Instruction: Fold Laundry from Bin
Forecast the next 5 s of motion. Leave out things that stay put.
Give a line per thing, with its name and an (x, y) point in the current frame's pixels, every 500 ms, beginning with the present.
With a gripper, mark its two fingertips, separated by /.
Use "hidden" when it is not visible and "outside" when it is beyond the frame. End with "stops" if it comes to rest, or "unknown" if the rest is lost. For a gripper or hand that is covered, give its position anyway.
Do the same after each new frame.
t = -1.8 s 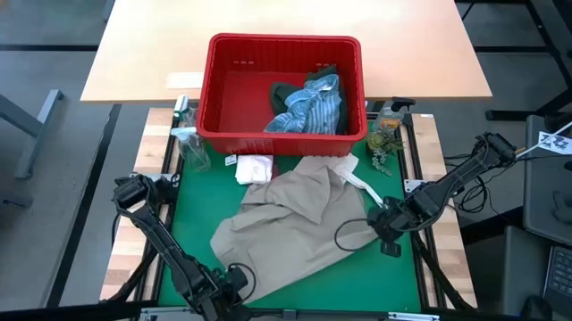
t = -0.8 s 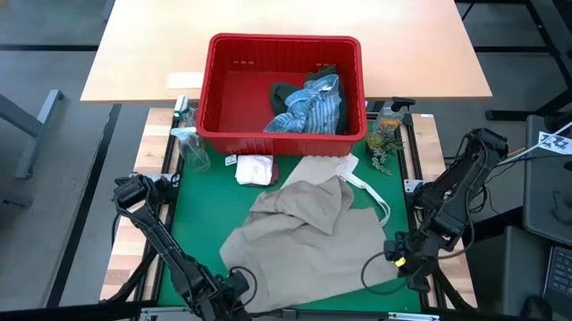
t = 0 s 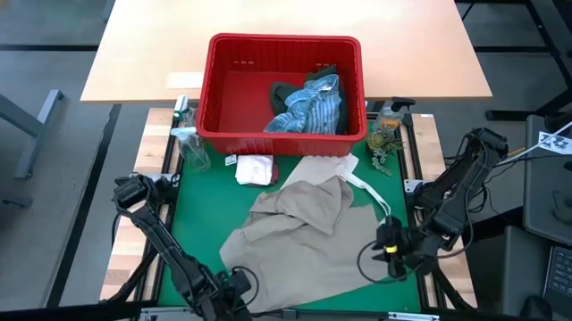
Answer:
robot's left gripper: (244, 304)/(248, 312) (246, 302)/(250, 311) (248, 299)/(252, 308) (249, 298)/(253, 307) (249, 298)/(253, 307) (249, 298)/(254, 307) (250, 297)/(255, 306) (251, 297)/(255, 306) (252, 295)/(256, 305) (259, 294)/(263, 303) (271, 263)/(276, 271)
robot's right gripper: (372, 259)/(372, 250) (347, 240)/(349, 234) (337, 230)/(339, 225) (331, 236)/(333, 232) (328, 236)/(331, 232) (324, 239)/(327, 235) (326, 234)/(329, 230) (323, 230)/(326, 227) (322, 224)/(324, 222) (320, 218)/(320, 218) (327, 186)/(327, 186)

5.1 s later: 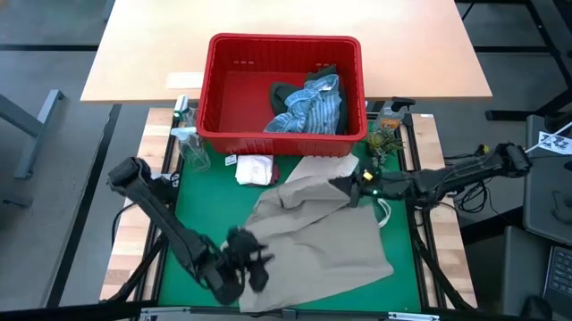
beige shorts: (306, 246) (307, 244) (307, 244) (307, 244) (305, 242) (306, 244) (307, 246) (308, 249) (308, 254) (309, 259) (308, 259)
robot's left gripper: (269, 248)/(275, 256) (245, 203)/(252, 209) (262, 205)/(268, 210) (269, 202)/(272, 204) (253, 189)/(253, 189) (248, 171)/(248, 171) (255, 187)/(255, 187) (268, 221)/(268, 221) (281, 270)/(282, 273) (287, 297)/(289, 303) (277, 263)/(279, 267)
robot's right gripper: (329, 180)/(329, 180) (334, 172)/(334, 172) (334, 175)/(334, 174) (334, 175)/(334, 174) (334, 172)/(334, 172) (337, 160)/(337, 160) (340, 185)/(340, 185) (355, 222)/(355, 222) (378, 259)/(378, 259) (384, 276)/(384, 276) (384, 279)/(384, 278)

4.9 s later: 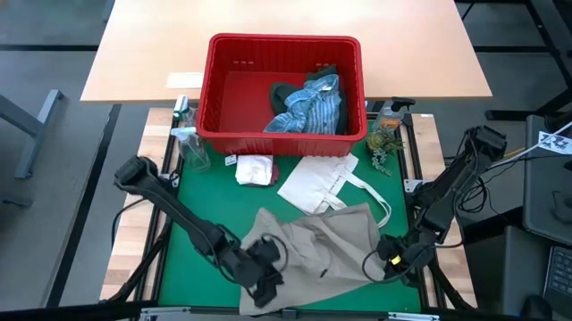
robot's left gripper: (282, 278)/(284, 283) (260, 216)/(264, 219) (255, 209)/(261, 214) (258, 210)/(266, 216) (274, 226)/(278, 232) (265, 220)/(269, 225) (267, 217)/(270, 224) (277, 227)/(279, 233) (281, 232)/(283, 237) (282, 235)/(285, 241) (286, 236)/(289, 241)

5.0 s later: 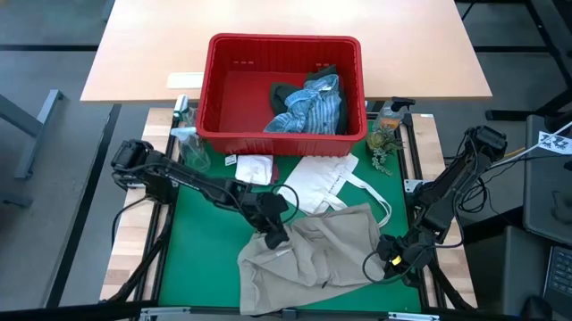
beige shorts: (309, 259) (309, 259) (310, 259) (312, 256) (306, 242) (299, 225) (297, 217) (296, 210) (296, 212) (296, 218) (298, 225)
robot's left gripper: (286, 236)/(289, 241) (287, 237)/(291, 242) (292, 242)/(292, 242) (281, 228)/(281, 228) (247, 197)/(247, 197) (237, 170)/(237, 170) (236, 158)/(236, 158) (229, 157)/(229, 157) (229, 159)/(229, 159) (232, 174)/(232, 174) (234, 198)/(234, 198)
robot's right gripper: (384, 278)/(384, 278) (383, 277)/(383, 277) (380, 274)/(379, 274) (367, 243)/(367, 243) (349, 183)/(349, 183) (349, 155)/(349, 155) (357, 137)/(357, 137) (361, 135)/(361, 135) (365, 137)/(365, 137) (364, 156)/(364, 156) (371, 175)/(371, 174)

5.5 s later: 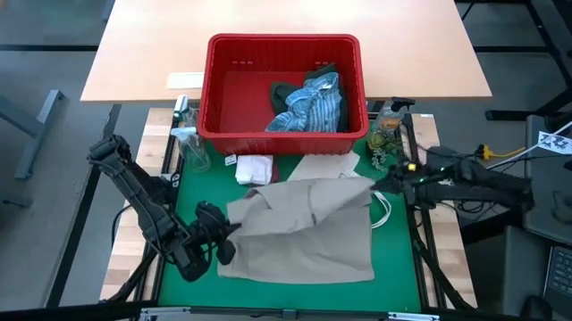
beige shorts: (299, 231) (299, 243) (304, 250) (303, 253) (301, 256) (300, 257) (298, 259) stops
robot's left gripper: (241, 225)/(241, 225) (236, 252)/(236, 252) (239, 282)/(239, 282) (241, 298)/(241, 299) (236, 301)/(236, 302) (228, 296)/(231, 300) (211, 306)/(215, 312) (228, 305)/(232, 309) (259, 250)/(263, 254) (241, 237)/(246, 241) (238, 242)/(241, 244)
robot's right gripper: (369, 189)/(369, 189) (373, 233)/(373, 233) (384, 258)/(384, 258) (384, 270)/(384, 270) (383, 274)/(383, 273) (382, 276)/(382, 269) (384, 277)/(384, 270) (374, 273)/(372, 265) (349, 243)/(349, 234) (345, 232)/(347, 224) (346, 234)/(348, 226)

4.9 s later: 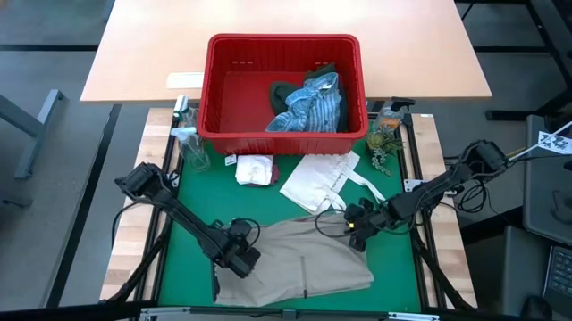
robot's left gripper: (238, 241)/(241, 244) (240, 241)/(242, 242) (243, 235)/(245, 237) (236, 233)/(238, 234) (230, 230)/(232, 231) (241, 252)/(243, 254) (251, 289)/(252, 291) (233, 307)/(234, 309) (223, 316)/(224, 318) (237, 315)/(237, 317) (220, 280)/(221, 282)
robot's right gripper: (346, 234)/(348, 226) (347, 235)/(349, 227) (344, 224)/(347, 216) (348, 219)/(351, 212) (354, 216)/(358, 208) (348, 219)/(351, 210) (356, 261)/(355, 251) (367, 271)/(365, 261) (373, 276)/(371, 266) (376, 279)/(372, 269) (372, 274)/(367, 264)

